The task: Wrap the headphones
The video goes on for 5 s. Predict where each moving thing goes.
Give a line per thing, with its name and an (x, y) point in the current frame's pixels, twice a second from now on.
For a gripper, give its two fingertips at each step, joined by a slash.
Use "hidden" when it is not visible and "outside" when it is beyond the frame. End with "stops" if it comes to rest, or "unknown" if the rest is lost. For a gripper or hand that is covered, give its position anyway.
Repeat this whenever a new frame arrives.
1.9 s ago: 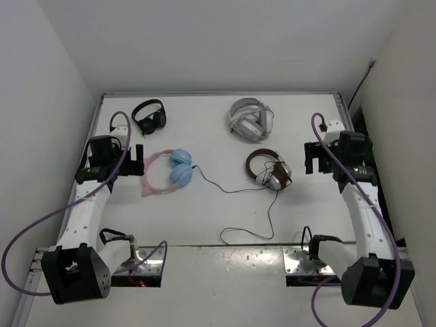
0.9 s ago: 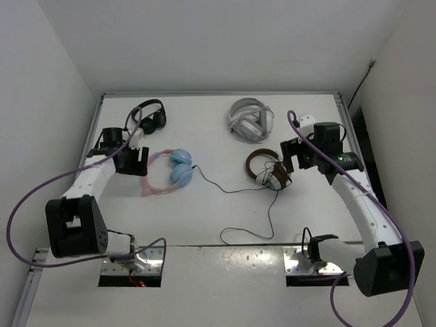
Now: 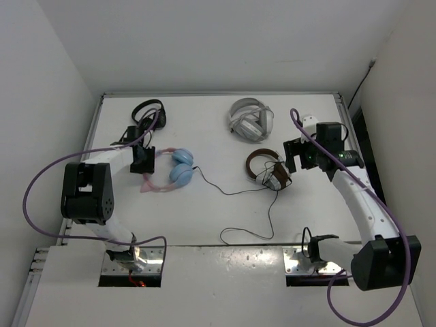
pink and blue cat-ear headphones: (169, 170) (171, 169) (156, 141) (147, 127) (145, 121) (144, 117) (144, 113) (143, 108) stops
thin black headphone cable: (248, 205) (249, 205) (233, 191) (221, 180) (217, 175) (215, 172) (213, 170) (211, 166) (209, 164) stops
robot's left gripper: (144, 173)/(152, 173) (148, 169)/(149, 169) (139, 157)/(140, 157) (125, 131)/(126, 131) (121, 124)/(122, 124) (123, 123)/(124, 122) (122, 120)/(123, 120) (123, 115)/(124, 114) (125, 116)/(126, 115) (126, 121)/(126, 120) (126, 122)/(127, 121)
robot's right gripper: (287, 164)/(310, 156) (285, 165)/(308, 156) (262, 180)/(278, 165) (247, 195)/(252, 183) (236, 202)/(244, 194) (228, 184)/(239, 177) (228, 188)/(238, 181) (226, 186)/(236, 180) (226, 181)/(226, 180) (221, 177)/(222, 177) (220, 177)/(222, 175)

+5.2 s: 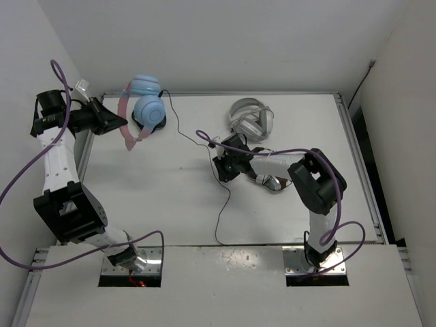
pink and blue cat-ear headphones: (142, 110) (142, 110) (142, 110) (142, 110) (142, 110) (142, 110) (143, 112) (160, 120) (187, 141) (201, 148) (209, 147)
thin black headphone cable: (206, 164) (205, 164) (206, 164) (207, 164) (206, 164) (206, 164) (207, 163) (212, 172) (216, 191) (210, 190) (201, 189)
robot's left gripper: (126, 122)/(127, 121) (126, 122)/(127, 121) (126, 122)/(127, 121) (127, 122)/(127, 121) (127, 122)/(127, 121) (127, 122)/(127, 121) (120, 125)/(121, 125) (139, 124)/(140, 123) (160, 144)/(161, 144) (179, 151)/(180, 150) (185, 151)/(186, 151)
robot's right gripper: (220, 179)/(223, 177) (222, 178)/(232, 170) (210, 190)/(216, 183) (215, 186)/(222, 178) (213, 182)/(220, 174) (219, 182)/(221, 181) (220, 165)/(221, 165) (207, 182)/(207, 181) (193, 166)/(193, 165) (187, 159)/(187, 159) (174, 184)/(174, 183)

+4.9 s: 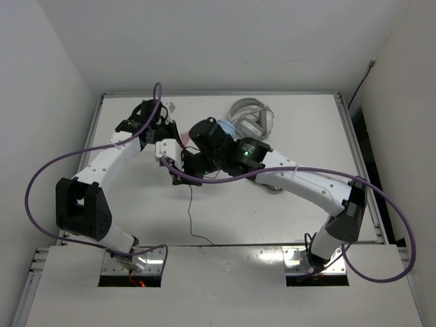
pink and blue cat-ear headphones: (210, 145) (202, 160) (197, 175) (192, 189) (191, 180) (184, 160) (181, 148) (174, 133) (169, 119) (171, 125) (172, 127)
thin black headphone cable: (200, 189) (208, 190) (208, 194) (213, 186) (212, 183) (206, 179) (200, 175) (196, 168) (185, 145) stops
robot's left gripper: (185, 151)/(186, 151) (181, 159)/(182, 159) (178, 162)/(179, 163) (175, 171)/(175, 172) (172, 167)/(173, 168) (161, 151)/(162, 151) (156, 146)/(157, 146) (148, 133)/(150, 133) (142, 120)/(144, 120) (146, 125)/(147, 125) (147, 129)/(149, 129)
robot's right gripper: (174, 181)/(174, 180) (198, 167)/(198, 166) (214, 168)/(214, 167) (232, 150)/(232, 150) (234, 148)/(234, 147) (226, 153)/(226, 152) (233, 171)/(237, 166) (233, 208)/(238, 191) (238, 215)/(241, 201) (222, 167)/(227, 153) (218, 172)/(217, 164)

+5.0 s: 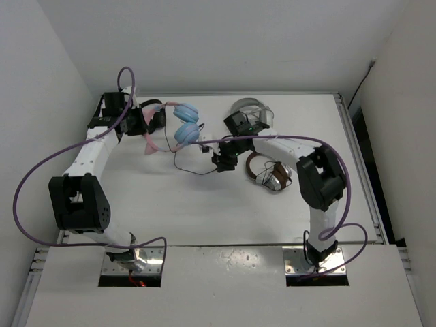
pink and blue cat-ear headphones: (172, 127) (172, 129) (173, 131) (172, 131) (169, 131) (169, 132) (171, 133) (173, 134) (171, 142) (177, 157) (183, 169)
thin black headphone cable: (185, 147) (185, 148) (185, 149) (184, 149) (183, 150) (183, 150) (180, 152) (173, 153) (173, 157) (178, 162) (183, 164)
robot's left gripper: (147, 129)/(148, 129) (148, 131)/(149, 131) (149, 133)/(150, 133) (148, 134)/(149, 133) (145, 134)/(146, 134) (146, 135)/(147, 135) (143, 140)/(144, 139) (145, 142)/(146, 141) (144, 146)/(145, 146) (152, 156)/(153, 156) (160, 164)/(161, 164)
robot's right gripper: (218, 171)/(218, 163) (220, 175)/(219, 168) (221, 172)/(220, 165) (216, 170)/(215, 165) (217, 171)/(216, 167) (217, 170)/(217, 170) (216, 186)/(215, 185) (189, 202)/(189, 201) (190, 187)/(190, 186) (188, 176)/(188, 175) (197, 140)/(197, 139)

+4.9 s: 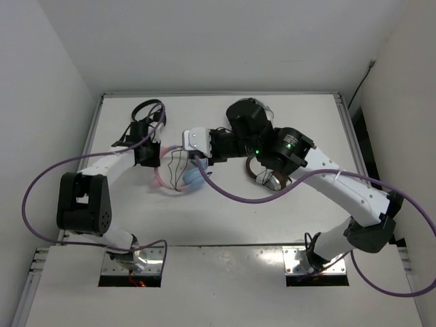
pink and blue cat-ear headphones: (183, 169) (185, 170) (191, 176) (186, 162) (179, 154) (173, 153) (167, 155) (164, 159) stops
thin black headphone cable: (181, 166) (192, 158) (195, 162) (190, 156) (183, 153) (176, 152) (169, 154) (165, 157) (165, 159) stops
robot's left gripper: (159, 164)/(160, 164) (165, 160)/(166, 161) (172, 164)/(173, 165) (167, 158)/(169, 158) (153, 154)/(154, 154) (148, 165)/(149, 164) (144, 168)/(146, 167) (138, 171)/(139, 170) (140, 172)/(142, 172) (141, 171)/(142, 170) (135, 172)/(146, 167)
robot's right gripper: (193, 149)/(193, 147) (224, 111)/(225, 110) (230, 110)/(230, 110) (224, 138)/(224, 137) (210, 155)/(211, 155) (193, 170)/(193, 170) (182, 168)/(183, 168) (172, 180)/(173, 180) (173, 179)/(173, 179) (171, 189)/(174, 187) (176, 183)/(180, 177)

